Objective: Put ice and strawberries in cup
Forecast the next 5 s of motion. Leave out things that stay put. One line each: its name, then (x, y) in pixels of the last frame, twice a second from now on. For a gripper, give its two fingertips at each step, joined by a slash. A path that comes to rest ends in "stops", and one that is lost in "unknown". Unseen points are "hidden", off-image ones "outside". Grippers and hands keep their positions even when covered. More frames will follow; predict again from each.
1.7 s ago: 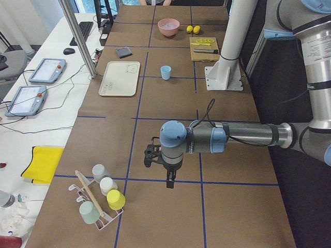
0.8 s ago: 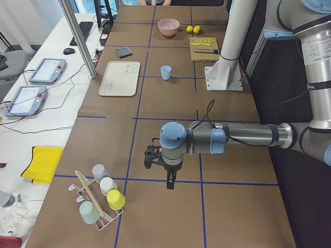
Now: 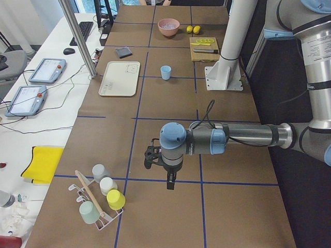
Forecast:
clear ice cube: (167, 25) (167, 25) (167, 25) (167, 25) (166, 24) (165, 22) (165, 20) (164, 18) (165, 16) (166, 17) (165, 23)
left gripper: outside (168, 10)/(165, 7) (167, 16)/(165, 12) (167, 23)/(165, 19) (167, 24)/(165, 21) (166, 22)/(165, 19) (165, 20)/(164, 18) (164, 18)/(164, 16) (165, 16)/(165, 14) (166, 17)/(166, 16) (165, 23)/(165, 21)

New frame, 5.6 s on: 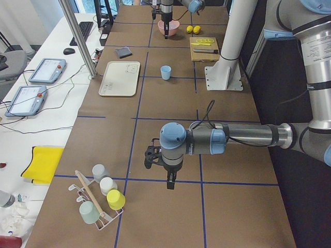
clear ice cube: (166, 39) (165, 52) (165, 59) (166, 64) (166, 68) hidden hidden hidden hidden hidden hidden
left gripper: (166, 39)/(166, 37) (165, 52)/(165, 51) (165, 59)/(165, 57) (166, 65)/(166, 63) (165, 65)/(165, 63) (164, 57)/(164, 54) (162, 49)/(162, 45) (163, 38)/(162, 34) (167, 23)/(163, 18) stops

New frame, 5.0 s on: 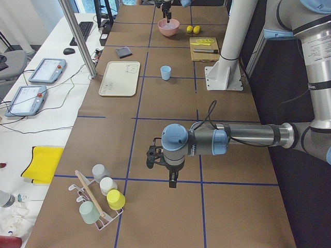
clear ice cube: (171, 27) (171, 27) (171, 27) (171, 27) (171, 27) (171, 27) (169, 22) (167, 17) (164, 15) (161, 21) (163, 34)
left gripper: (169, 23)/(164, 18) (169, 25)/(165, 20) (171, 26)/(166, 22) (172, 27)/(167, 23) (173, 28)/(169, 24) (172, 28)/(171, 26) (169, 23)/(169, 21) (167, 18)/(167, 16) (164, 15)/(164, 14) (161, 21)/(161, 20) (163, 35)/(163, 33)

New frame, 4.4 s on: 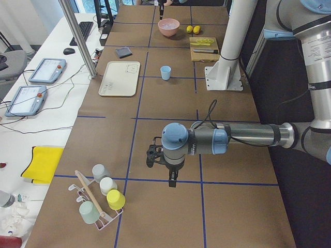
clear ice cube: (161, 19) (163, 33) (165, 44) (165, 53) (166, 62) hidden hidden hidden hidden hidden hidden
left gripper: (161, 20)/(161, 18) (163, 33)/(163, 32) (165, 44)/(165, 43) (165, 53)/(165, 51) (166, 62)/(166, 60) (166, 64)/(166, 62) (166, 65)/(166, 62) (165, 63)/(166, 59) (164, 53)/(164, 49) (164, 43)/(164, 39) (165, 34)/(164, 30)

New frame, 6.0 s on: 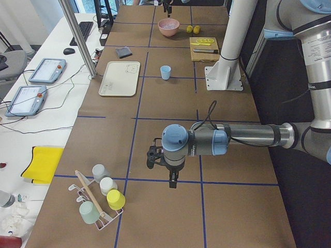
clear ice cube: (170, 26) (170, 26) (170, 26) (170, 26) (170, 26) (170, 26) (170, 26) (169, 24) (168, 21) (166, 19) (165, 25)
left gripper: (169, 17)/(165, 12) (169, 20)/(165, 15) (169, 23)/(166, 18) (170, 24)/(167, 20) (171, 25)/(168, 21) (170, 26)/(169, 22) (170, 26)/(170, 23) (169, 23)/(168, 21) (167, 20)/(166, 18) (165, 18)/(164, 15) (164, 25)/(163, 22)

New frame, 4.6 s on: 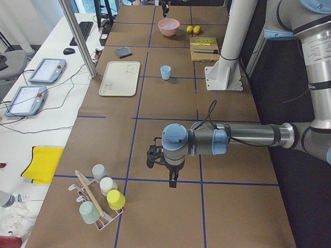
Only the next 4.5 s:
clear ice cube: (166, 18) (165, 27) (164, 36) (164, 46) (165, 58) (165, 64) hidden hidden hidden hidden
left gripper: (165, 17)/(164, 15) (164, 26)/(163, 24) (163, 35)/(163, 33) (163, 45)/(163, 43) (164, 58)/(164, 55) (164, 64)/(165, 62) (165, 66)/(165, 63) (165, 66)/(165, 62) (163, 61)/(163, 57) (161, 57)/(161, 53)

